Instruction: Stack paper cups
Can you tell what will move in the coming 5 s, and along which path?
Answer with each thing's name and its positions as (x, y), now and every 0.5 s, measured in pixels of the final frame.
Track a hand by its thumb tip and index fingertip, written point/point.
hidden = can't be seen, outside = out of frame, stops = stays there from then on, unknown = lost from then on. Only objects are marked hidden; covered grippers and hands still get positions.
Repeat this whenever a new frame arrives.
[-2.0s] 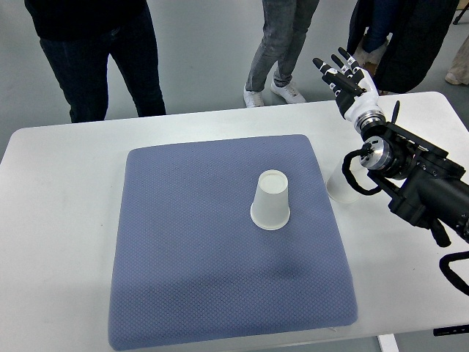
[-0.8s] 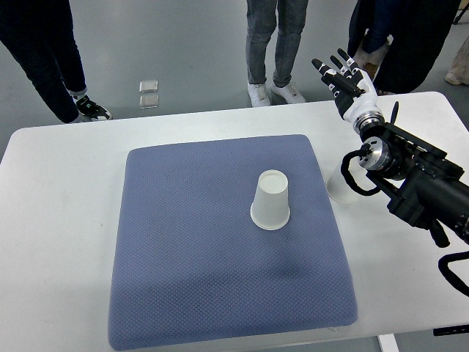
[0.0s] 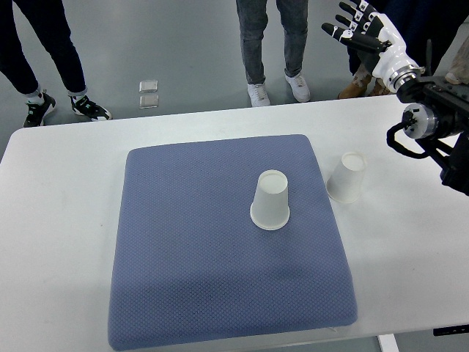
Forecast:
white paper cup: (347, 178) (347, 178) (347, 178) (347, 178) (347, 178) (347, 178) (346, 179) (346, 179) (341, 169) (329, 140) (309, 127)
five-fingered robot hand: (323, 26)/(337, 17) (314, 94)/(299, 48) (340, 156)/(297, 117) (351, 173)/(305, 143) (361, 179)/(315, 152) (364, 182)/(320, 155) (361, 182)/(323, 160) (357, 183)/(328, 167) (350, 173)/(327, 161) (340, 144)/(315, 132) (320, 129)/(292, 119)

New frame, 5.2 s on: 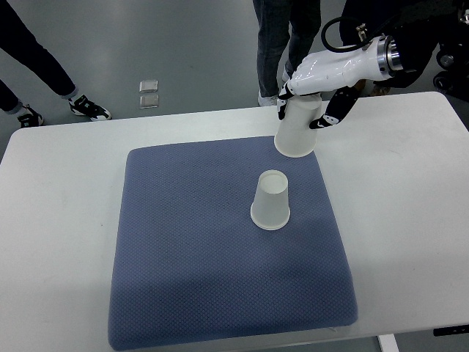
white paper cup: (298, 126) (281, 140) (274, 153) (271, 162) (272, 166) (275, 167) (273, 167) (271, 180) (270, 197) stops
five-fingered robot hand: (311, 126)/(281, 117) (295, 140)/(262, 131) (287, 153)/(255, 145) (284, 163)/(253, 154) (284, 166)/(253, 158) (288, 168)/(256, 159) (289, 169)/(252, 156) (294, 170)/(250, 153) (300, 166)/(252, 143) (302, 127)/(268, 90) (318, 54)/(307, 21)

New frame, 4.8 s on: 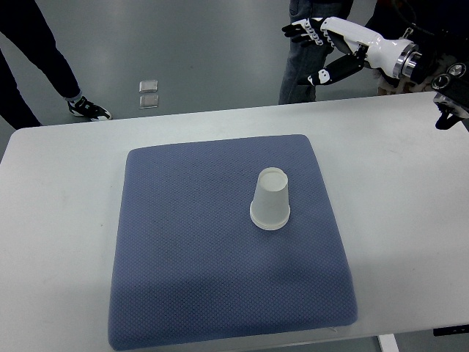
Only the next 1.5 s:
five-fingered robot hand: (298, 82)/(284, 33) (348, 11)/(342, 2) (355, 51)/(347, 30) (363, 50)/(355, 32)

